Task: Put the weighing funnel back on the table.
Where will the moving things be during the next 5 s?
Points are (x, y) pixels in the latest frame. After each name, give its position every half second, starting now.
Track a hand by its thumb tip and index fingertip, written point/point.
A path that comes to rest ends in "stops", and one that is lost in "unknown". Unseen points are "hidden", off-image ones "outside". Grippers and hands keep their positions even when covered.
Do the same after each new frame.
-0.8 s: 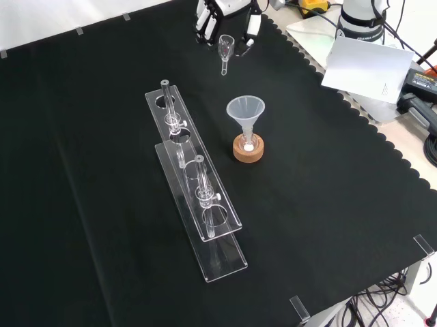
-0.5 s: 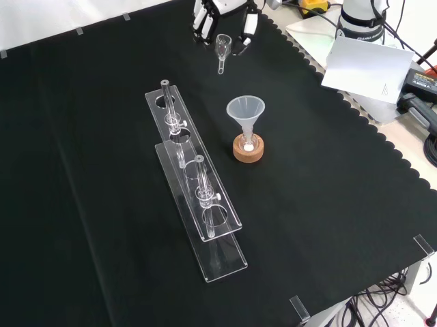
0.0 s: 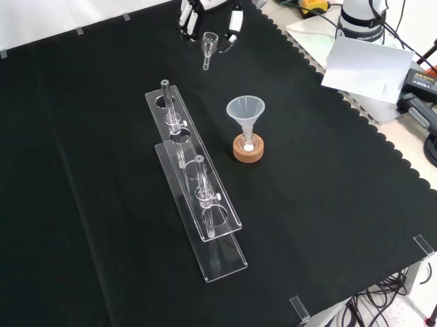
glass weighing funnel: (209, 47) (191, 48) (173, 57) (155, 66) (146, 74) (149, 88) (152, 97) (152, 102) (152, 106) (152, 110) (152, 111)
robot hand: (221, 50)/(195, 41) (203, 52)/(178, 42) (183, 60)/(160, 50) (166, 68)/(143, 58) (156, 76)/(136, 67) (159, 91)/(139, 81) (162, 99)/(141, 92) (162, 104)/(141, 97) (162, 108)/(141, 102) (162, 110)/(141, 105) (162, 112)/(141, 107)

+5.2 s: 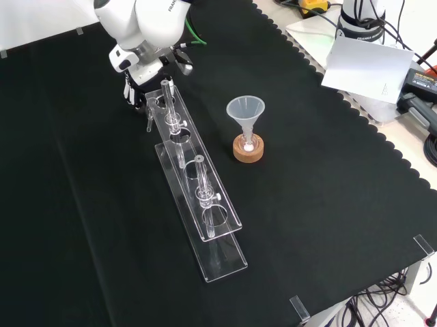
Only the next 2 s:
robot hand: (162, 112)/(141, 108) (166, 111)/(140, 109) (171, 108)/(139, 106) (178, 103)/(139, 99) (184, 97)/(139, 92)

